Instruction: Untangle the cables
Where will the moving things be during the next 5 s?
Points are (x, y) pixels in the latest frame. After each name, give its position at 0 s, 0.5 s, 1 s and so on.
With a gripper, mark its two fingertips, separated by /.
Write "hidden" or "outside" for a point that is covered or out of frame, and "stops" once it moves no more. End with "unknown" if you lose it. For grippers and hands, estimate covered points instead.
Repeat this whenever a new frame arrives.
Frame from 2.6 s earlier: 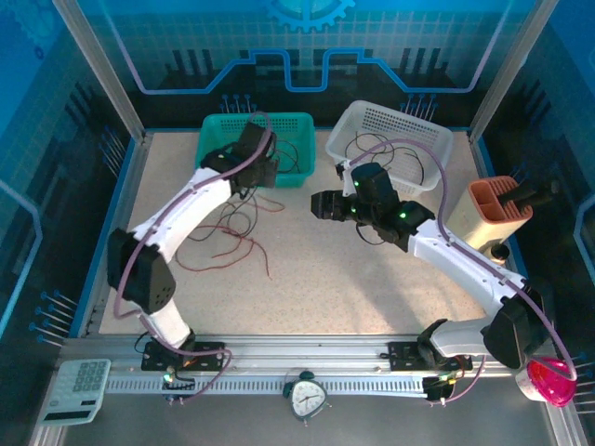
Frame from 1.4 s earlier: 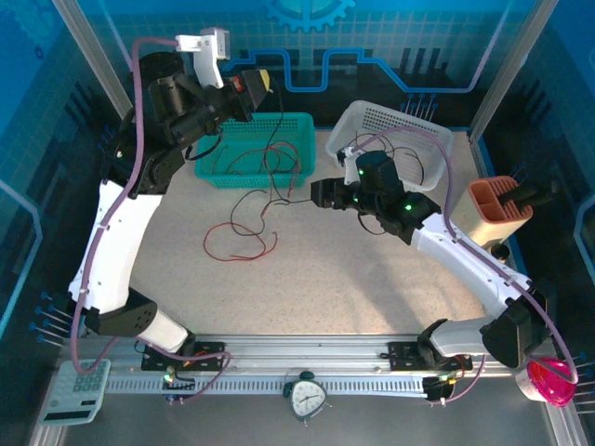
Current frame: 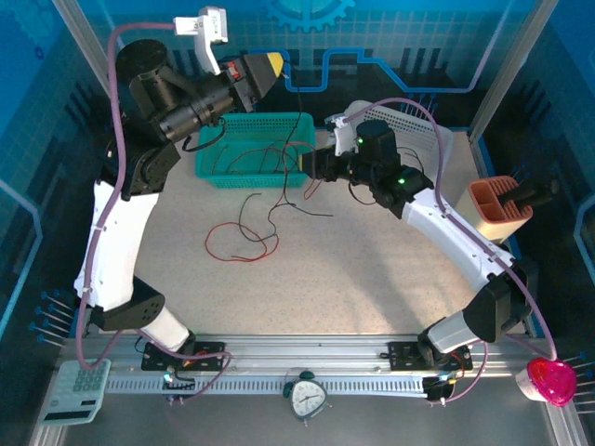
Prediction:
black cable: (297, 154) (289, 146) (276, 133) (245, 137) (230, 146) (233, 150) (236, 154) (231, 157) (229, 159) (236, 158) (234, 162)
black cable: (263, 217) (271, 215) (274, 213) (280, 212) (285, 211) stops
red cable: (297, 172) (324, 184) (345, 191) (372, 199) (378, 192) (362, 172) (346, 151) (300, 135) (263, 128) (261, 151) (261, 151)
robot's left gripper: (278, 58)/(278, 58) (267, 60)/(267, 60) (225, 59)/(225, 59) (189, 63)/(189, 63) (181, 61)/(181, 61) (220, 61)/(221, 61) (217, 60)/(218, 61) (183, 65)/(183, 66) (192, 73)/(192, 73) stops
robot's right gripper: (301, 158)/(312, 155) (327, 180)/(328, 180) (355, 194)/(356, 194) (385, 197)/(386, 197) (387, 192)/(388, 192) (388, 167)/(389, 167) (352, 137)/(353, 137) (302, 108)/(303, 108) (275, 124)/(276, 124) (263, 143)/(275, 146) (261, 124)/(280, 126)

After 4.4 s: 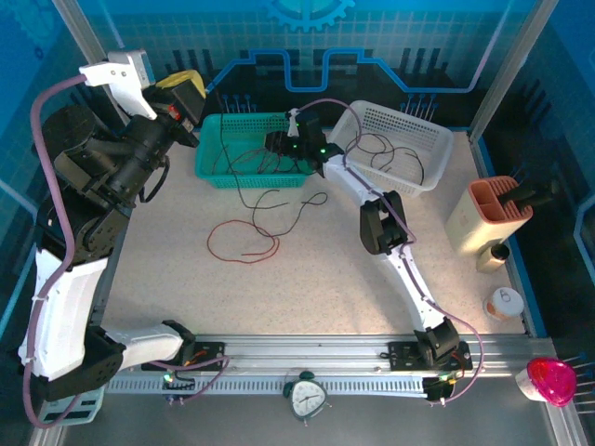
black cable: (236, 156) (234, 164) (234, 158) (255, 162) (262, 159) (276, 157) (297, 148) (305, 150) (313, 149) (330, 146) (356, 143)
robot's left gripper: (195, 75)/(196, 75) (195, 75)/(196, 75) (204, 82)/(204, 82) (220, 81)/(220, 81) (227, 82)/(227, 82) (224, 83)/(224, 83) (236, 151)/(237, 151) (260, 182)/(260, 182) (269, 180)/(274, 179) (264, 173)/(285, 171) (243, 170)/(271, 166)
robot's right gripper: (265, 142)/(273, 144) (261, 130)/(280, 132) (272, 125)/(291, 126) (258, 166)/(275, 153) (250, 171)/(266, 158) (261, 154)/(262, 153) (319, 116)/(319, 116) (324, 104)/(325, 105) (329, 108)/(329, 108) (354, 106)/(354, 106) (380, 102)/(381, 102)

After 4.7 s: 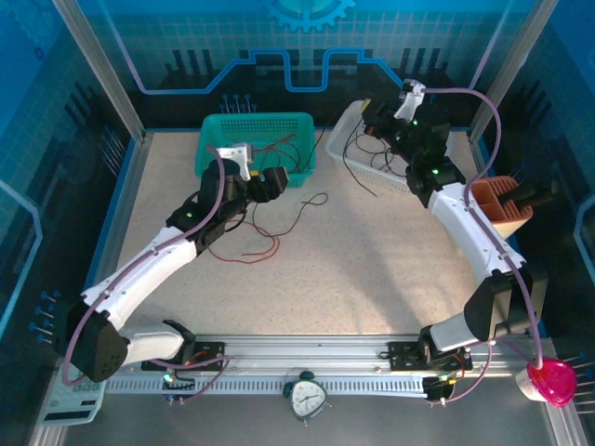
black cable: (339, 144) (367, 143) (384, 141) (393, 138) (390, 141) (384, 143) (385, 146) (389, 150) stops
robot's left gripper: (258, 174)/(282, 171) (243, 172)/(272, 168) (242, 169)/(272, 165) (242, 169)/(271, 165) (243, 169)/(272, 165) (243, 169)/(272, 164) (240, 167)/(268, 162) (237, 166)/(264, 159) (237, 165)/(264, 158) (238, 167)/(265, 160) (234, 189)/(264, 181)
robot's right gripper: (366, 103)/(366, 104) (392, 103)/(393, 103) (412, 92)/(413, 93) (418, 93)/(419, 93) (412, 109)/(413, 109) (397, 121)/(398, 121) (395, 145)/(396, 145) (401, 159)/(404, 160) (393, 147)/(414, 151) (386, 130)/(407, 137) (326, 186)/(344, 191)

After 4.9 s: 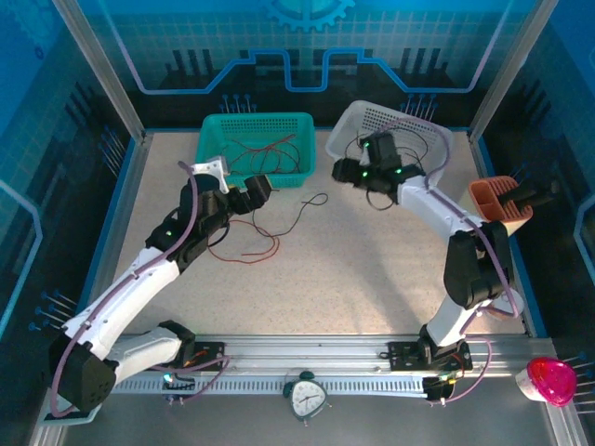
black cable: (285, 211) (285, 211) (285, 211) (285, 211) (285, 210) (284, 210) (303, 181) (307, 185) (309, 177) (340, 158) (371, 140)
red cable: (244, 243) (244, 243) (244, 243) (244, 243) (244, 243) (244, 243) (269, 237) (271, 238) stops
robot's left gripper: (235, 188)/(264, 180) (232, 190)/(263, 183) (232, 193)/(263, 186) (232, 201)/(263, 194) (233, 202)/(263, 194) (233, 202)/(263, 194) (234, 207)/(263, 198) (250, 203)/(279, 199) (260, 212)/(287, 210) (255, 205)/(282, 202) (253, 198)/(281, 195)
robot's right gripper: (337, 172)/(356, 177) (306, 202)/(323, 208) (307, 198)/(308, 198) (308, 179)/(313, 180) (301, 201)/(315, 207) (304, 196)/(305, 196) (309, 160)/(310, 160) (311, 155)/(312, 155) (316, 151)/(316, 151) (368, 97)/(369, 97) (394, 67)/(395, 67)

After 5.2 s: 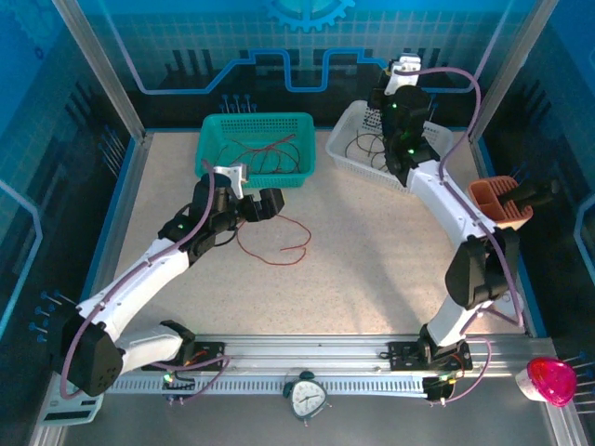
black cable: (383, 133) (380, 139) (381, 147) (384, 151) stops
robot's left gripper: (252, 198)/(280, 195) (250, 198)/(278, 194) (250, 198)/(278, 194) (251, 199)/(279, 195) (249, 200)/(278, 196) (247, 201)/(276, 196) (253, 218)/(282, 218) (286, 227)/(312, 235) (298, 236)/(315, 243) (300, 242)/(312, 249) (305, 245)/(305, 245)
robot's right gripper: (391, 71)/(391, 71) (386, 78)/(387, 78) (383, 105)/(384, 106) (395, 145)/(395, 145) (386, 151)/(395, 155) (384, 121)/(398, 128) (351, 161)/(366, 164) (359, 198)/(375, 201) (370, 206)/(385, 210) stops

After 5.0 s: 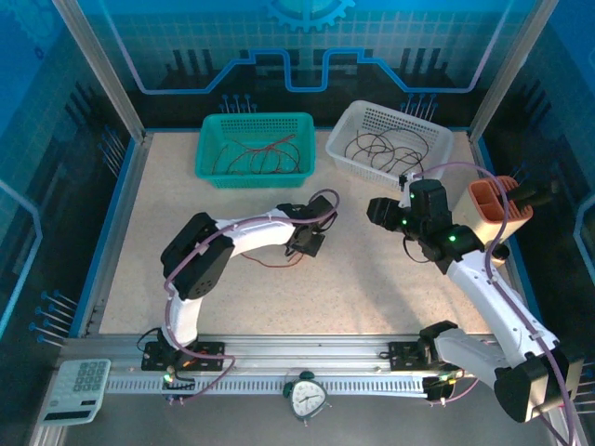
red cable: (274, 242) (288, 202) (301, 162) (281, 131) (267, 119) (264, 134) (261, 148) (261, 160) stops
robot's left gripper: (305, 244)/(305, 244) (310, 176)/(310, 176) (300, 114)/(300, 114) (271, 44)/(271, 44) (271, 29)/(271, 29) (246, 91)/(247, 91) (246, 112)/(246, 112) (270, 168)/(271, 168) (264, 156)/(282, 160) (256, 132)/(288, 136) (220, 167)/(255, 167)
robot's right gripper: (372, 205)/(388, 209) (365, 206)/(381, 209) (358, 204)/(375, 208) (357, 204)/(374, 207) (357, 205)/(374, 208) (357, 205)/(374, 208) (351, 208)/(368, 210) (350, 206)/(367, 209) (351, 205)/(369, 208) (351, 205)/(371, 207) (349, 206)/(379, 205)

